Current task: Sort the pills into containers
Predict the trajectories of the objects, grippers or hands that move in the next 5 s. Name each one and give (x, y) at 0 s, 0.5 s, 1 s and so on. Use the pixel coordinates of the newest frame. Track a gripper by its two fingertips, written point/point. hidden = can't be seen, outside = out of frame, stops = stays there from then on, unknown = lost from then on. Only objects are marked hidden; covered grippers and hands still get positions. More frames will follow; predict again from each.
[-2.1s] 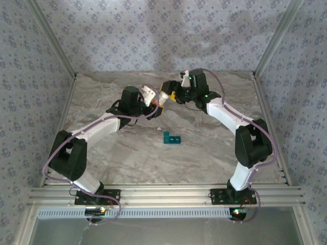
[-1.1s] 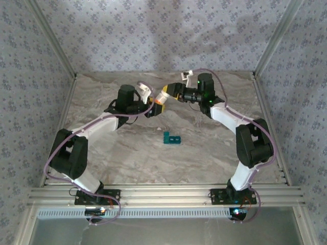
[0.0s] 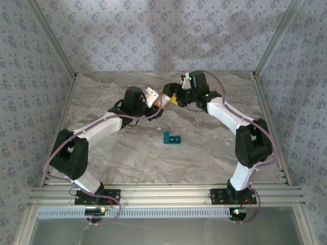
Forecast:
white bottle cap: (167, 97) (167, 97) (165, 94) (167, 96) (168, 96) (169, 96) (166, 94) (166, 93) (169, 97) (171, 95) (173, 93)
robot's right gripper: (162, 92)/(169, 99) (163, 94)/(167, 98) (163, 90)/(168, 93) (174, 82)/(181, 90) (165, 89)/(172, 96) (165, 91)/(169, 95) (163, 89)/(167, 91) (174, 84)/(180, 90) (167, 87)/(174, 95) (166, 92)/(170, 95) (170, 88)/(173, 91)

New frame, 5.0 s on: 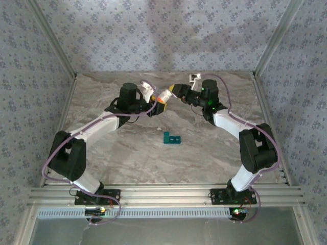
white pill bottle with orange label: (163, 97) (162, 98) (160, 99) (159, 98) (156, 100) (155, 107) (157, 116) (156, 132) (155, 137) (155, 140) (155, 142)
white bottle cap: (173, 93) (187, 96) (198, 115) (200, 124) (200, 126) (200, 126) hidden hidden hidden hidden hidden
robot's left gripper: (161, 101)/(166, 105) (161, 102)/(165, 105) (159, 102)/(163, 106) (158, 102)/(162, 106) (155, 103)/(160, 107) (154, 111)/(159, 115) (155, 120)/(160, 124) (154, 135)/(159, 139) (151, 141)/(157, 146) (151, 143)/(156, 147) (152, 144)/(157, 148)
robot's right gripper: (170, 88)/(173, 91) (186, 92)/(190, 96) (197, 113)/(203, 115) (198, 118)/(206, 122) (195, 118)/(206, 123) (186, 117)/(197, 119) (179, 125)/(190, 125) (178, 136)/(187, 136) (176, 139)/(183, 139) (174, 141)/(180, 141) (176, 139)/(184, 139)

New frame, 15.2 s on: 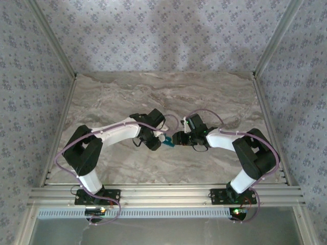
white pill bottle with orange label: (158, 136) (158, 136) (159, 136) (159, 135) (159, 135) (159, 135) (159, 136) (158, 136) (157, 137) (156, 138) (159, 129)

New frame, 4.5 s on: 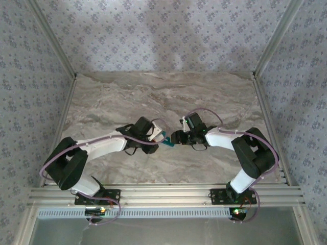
white pill bottle with orange label: (156, 138) (159, 129) (162, 120) (165, 111) (166, 101) (167, 91) (167, 85) (167, 85) (167, 85) (169, 89) (171, 95)
white bottle cap: hidden hidden hidden (200, 126) (200, 126) (200, 126) (200, 126) (200, 126) (200, 126) (199, 117) (197, 98)
robot's left gripper: (150, 142)/(155, 147) (151, 140)/(157, 144) (154, 129)/(159, 133) (163, 111)/(168, 116) (165, 96)/(169, 101) (168, 87)/(172, 92) (169, 87)/(172, 92) (169, 87)/(172, 92) (169, 87)/(173, 92) (170, 90)/(173, 95) (173, 97)/(176, 101)
robot's right gripper: (172, 140)/(180, 140) (172, 135)/(181, 136) (178, 123)/(187, 125) (188, 114)/(198, 117) (194, 112)/(205, 115) (196, 120)/(208, 122) (195, 123)/(205, 124) (195, 124)/(204, 125) (197, 125)/(203, 125) (194, 118)/(200, 118) (191, 96)/(198, 97)

